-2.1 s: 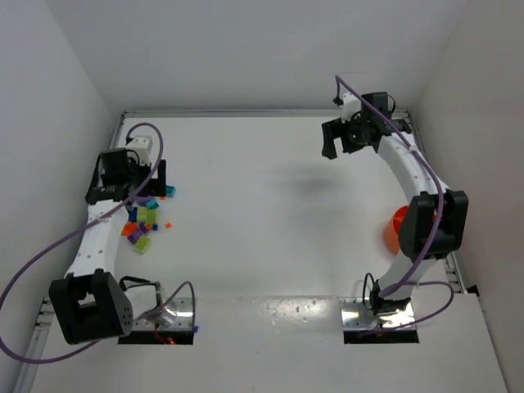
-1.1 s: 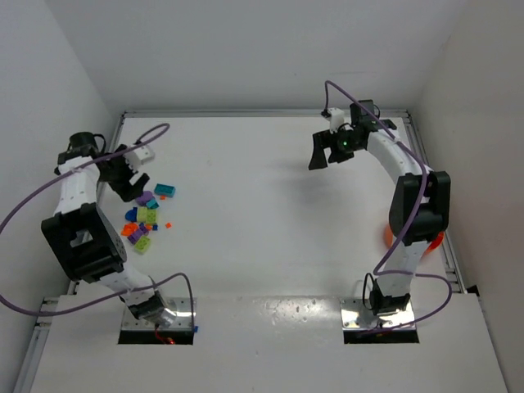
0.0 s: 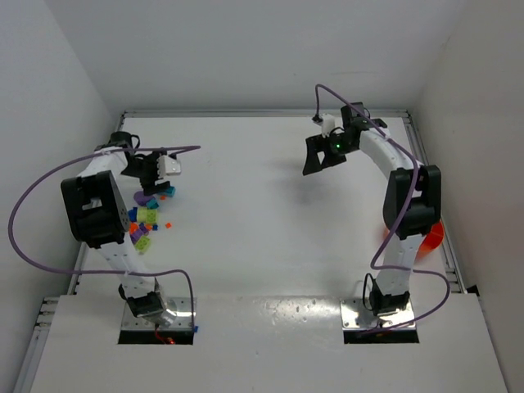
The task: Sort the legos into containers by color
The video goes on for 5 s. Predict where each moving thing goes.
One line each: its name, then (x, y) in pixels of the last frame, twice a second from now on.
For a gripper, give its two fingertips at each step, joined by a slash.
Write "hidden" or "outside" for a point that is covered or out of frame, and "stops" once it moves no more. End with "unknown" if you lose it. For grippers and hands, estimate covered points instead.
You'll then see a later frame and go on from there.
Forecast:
long teal brick: (165, 190) (165, 189) (165, 188) (165, 188) (166, 185) (199, 176) (228, 178) (242, 178) (243, 178) (258, 178) (345, 166)
robot's left gripper: (165, 169)/(166, 190) (164, 172)/(165, 193) (161, 175)/(161, 190) (162, 182)/(162, 197) (161, 185)/(161, 193) (190, 166)/(192, 176) (227, 174)/(230, 184) (237, 177)/(241, 186) (238, 176)/(242, 185) (235, 172)/(242, 188) (219, 168)/(227, 186)
robot's right gripper: (304, 173)/(320, 167) (303, 174)/(319, 168) (301, 175)/(317, 169) (301, 175)/(317, 169) (298, 178)/(312, 174) (281, 163)/(291, 163) (255, 165)/(264, 167) (244, 167)/(254, 168) (244, 171)/(248, 172) (254, 175)/(258, 174) (344, 160)/(349, 158)

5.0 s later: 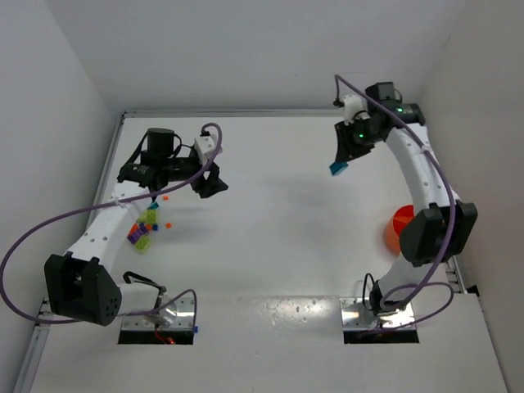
long teal brick: (340, 166) (391, 189) (407, 205) (409, 205) (410, 208) (408, 211) (406, 214) (406, 214) hidden hidden hidden
robot's left gripper: (219, 168)/(228, 186) (211, 168)/(223, 182) (205, 166)/(220, 182) (204, 165)/(219, 181) (204, 167)/(219, 182) (197, 166)/(213, 179) (137, 169)/(160, 174) (143, 193)/(150, 197) (157, 190)/(164, 195) (154, 195)/(161, 200) (152, 198)/(159, 203)
robot's right gripper: (337, 161)/(342, 158) (410, 180)/(417, 178) (403, 201)/(409, 200) (407, 200)/(413, 199) (410, 200)/(416, 199) (406, 200)/(419, 198) (383, 173)/(395, 171) (339, 179)/(348, 177) (332, 182)/(341, 180) stops

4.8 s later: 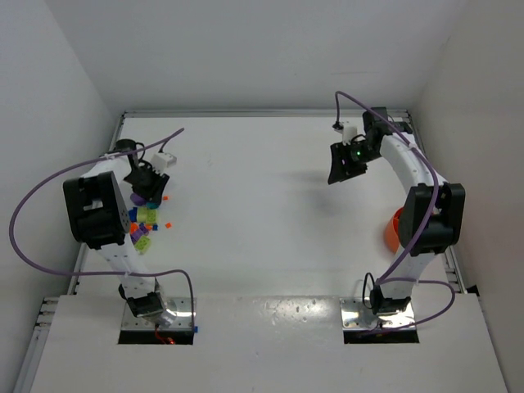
small teal brick: (152, 204) (152, 204) (161, 199) (192, 179) (207, 173) (209, 179) (209, 180) (210, 182) (210, 182) (240, 181) hidden
robot's left gripper: (153, 198)/(161, 203) (149, 199)/(156, 204) (152, 203)/(155, 205) (194, 161)/(196, 163) (209, 174)/(209, 173) (211, 179)/(211, 177) (211, 180)/(211, 178) (212, 182)/(212, 180) (213, 183)/(213, 180) (210, 186)/(209, 182) (204, 178)/(207, 184)
robot's right gripper: (329, 182)/(338, 180) (328, 182)/(337, 180) (325, 182)/(334, 180) (277, 170)/(281, 169) (240, 175)/(245, 162) (238, 189)/(242, 171) (211, 197)/(212, 176) (209, 195)/(212, 172) (210, 188)/(212, 178) (226, 190)/(228, 182) (316, 179)/(320, 170)

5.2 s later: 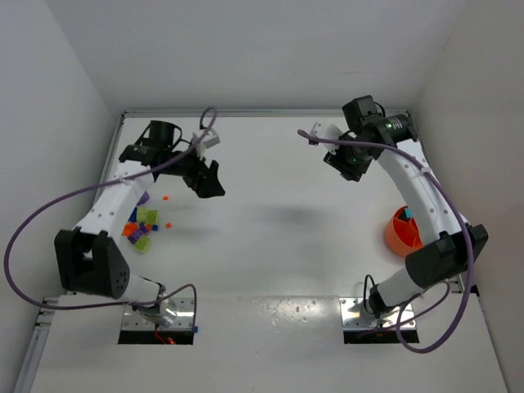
robot's left gripper: (211, 175)/(224, 191) (211, 161)/(229, 179) (214, 163)/(231, 181) (216, 163)/(232, 180) (215, 165)/(232, 182) (215, 165)/(232, 182) (215, 166)/(231, 182) (213, 166)/(229, 181) (208, 164)/(226, 177) (196, 154)/(216, 167) (141, 169)/(166, 172)
robot's right gripper: (348, 177)/(352, 168) (400, 197)/(405, 189) (419, 206)/(424, 199) (416, 204)/(420, 198) (413, 207)/(418, 201) (415, 210)/(420, 204) (416, 212)/(421, 207) (416, 207)/(424, 199) (411, 201)/(421, 192) (389, 182)/(402, 171) (329, 185)/(339, 175)

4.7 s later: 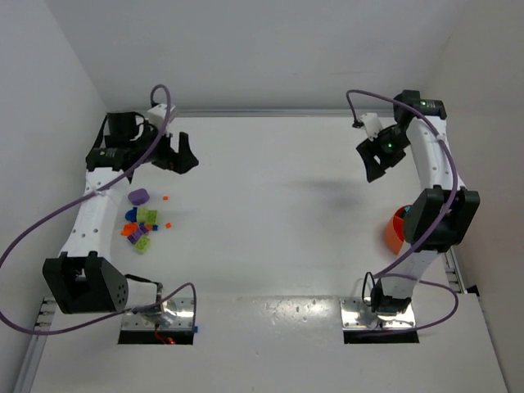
rounded purple brick: (138, 196) (138, 196) (138, 196) (138, 196) (138, 196) (138, 196) (148, 183) (201, 172) (228, 171) (233, 171) (248, 173)
robot's left gripper: (174, 152)/(197, 161) (121, 179)/(147, 182) (114, 193)/(131, 202) (126, 186)/(139, 199) (134, 189)/(145, 201) (135, 192)/(142, 200) (146, 180)/(153, 188) (200, 166)/(205, 177) (225, 167)/(230, 177) stops
robot's right gripper: (368, 180)/(380, 170) (309, 187)/(317, 177) (300, 194)/(308, 185) (298, 194)/(307, 185) (298, 195)/(307, 186) (293, 195)/(302, 188) (276, 174)/(285, 174) (250, 166)/(260, 171) (228, 164)/(238, 166) (227, 168)/(234, 170) (229, 169)/(234, 170)

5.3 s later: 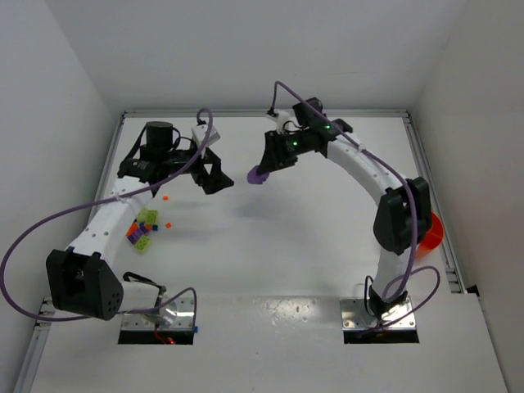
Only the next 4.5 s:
rounded purple brick: (258, 174) (368, 166) (438, 186) (448, 211) (441, 221) (441, 222) (439, 223) (438, 223) hidden (437, 230)
robot's left gripper: (221, 161)/(234, 182) (217, 158)/(230, 179) (219, 156)/(232, 177) (221, 155)/(233, 176) (220, 153)/(233, 174) (218, 153)/(232, 174) (207, 146)/(225, 161) (197, 143)/(217, 155) (146, 147)/(172, 152) (118, 202)/(139, 205)
robot's right gripper: (259, 172)/(265, 170) (369, 166)/(377, 161) (447, 179)/(457, 174) (450, 213)/(458, 209) (440, 222)/(448, 217) (437, 221)/(445, 217) (432, 217)/(441, 213) (431, 216)/(442, 210) (372, 177)/(380, 169) (308, 192)/(314, 185)

